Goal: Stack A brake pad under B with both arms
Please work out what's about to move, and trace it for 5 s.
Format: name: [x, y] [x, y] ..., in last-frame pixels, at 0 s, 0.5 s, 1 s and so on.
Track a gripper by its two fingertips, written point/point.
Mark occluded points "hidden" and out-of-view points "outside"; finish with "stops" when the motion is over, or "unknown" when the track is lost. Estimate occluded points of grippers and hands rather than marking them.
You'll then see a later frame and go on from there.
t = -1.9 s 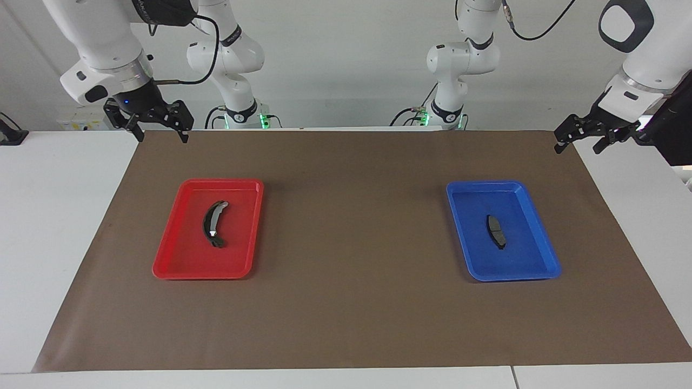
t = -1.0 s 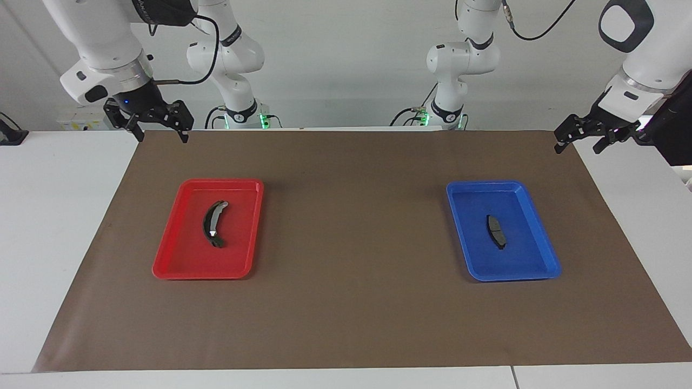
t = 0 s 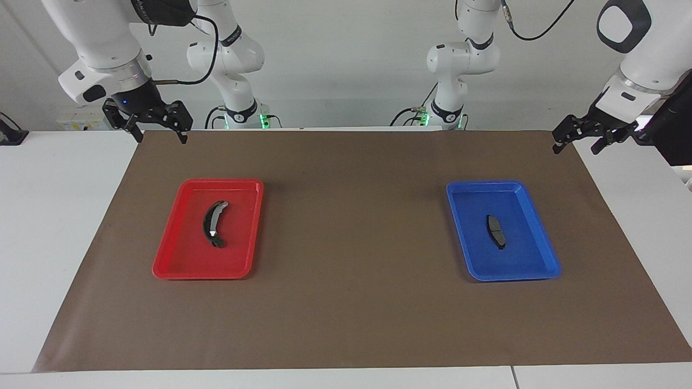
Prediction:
curved brake shoe: [215, 224] [215, 224] [215, 224] [215, 224] [215, 224] [215, 224] [215, 224] [215, 223] [209, 221] [221, 218] [253, 212]
small dark brake pad: [496, 231] [496, 231] [496, 231] [496, 231] [497, 231] [500, 232] [495, 233] [414, 224] [374, 223] [372, 228] [372, 228]
robot's left gripper: [561, 150]/[597, 149] [524, 181]/[556, 180] [493, 216]/[522, 214] [483, 230]/[510, 227] [486, 234]/[507, 231] [498, 232]/[510, 231] [495, 232]/[508, 233] [409, 224]/[421, 225] [370, 224]/[381, 224] [364, 229]/[385, 228] [426, 221]/[456, 220]
robot's right gripper: [141, 139]/[182, 141] [140, 141]/[181, 143] [142, 146]/[183, 148] [173, 189]/[209, 188] [195, 218]/[226, 216] [197, 222]/[226, 220] [200, 224]/[226, 221] [205, 225]/[218, 224] [200, 221]/[214, 221] [211, 217]/[226, 215] [238, 213]/[253, 211]

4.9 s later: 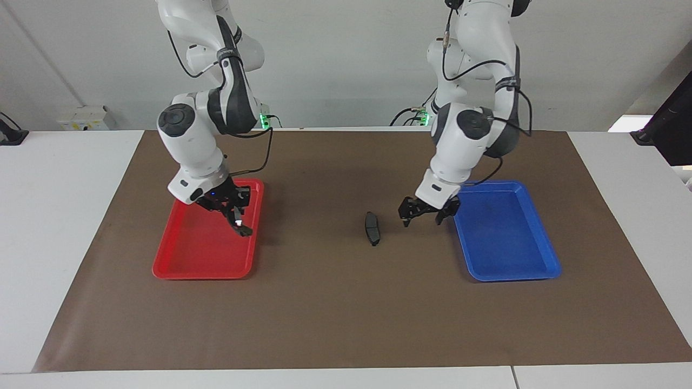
curved brake shoe: [237, 215] [313, 203] [356, 217] [371, 221] stops
robot's left gripper: [405, 226]/[435, 224] [500, 205]/[531, 206] [546, 178]/[581, 180] [549, 166]/[587, 167] stops
robot's right gripper: [224, 215]/[239, 214] [301, 202]/[316, 200] [349, 216]/[363, 215] [358, 223]/[371, 222] [361, 223]/[375, 222] [360, 224]/[373, 223] [360, 225]/[373, 224] [359, 225]/[374, 224] [352, 223]/[382, 221] [281, 218]/[314, 223] [189, 196]/[226, 203]

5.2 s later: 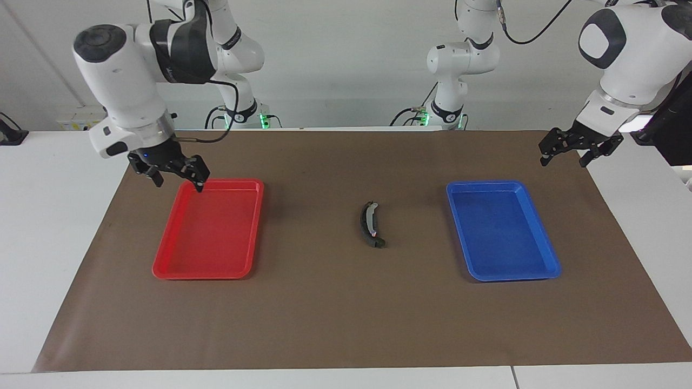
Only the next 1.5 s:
robot's right gripper: [159, 183]/[197, 188] [139, 134]/[177, 141] stops

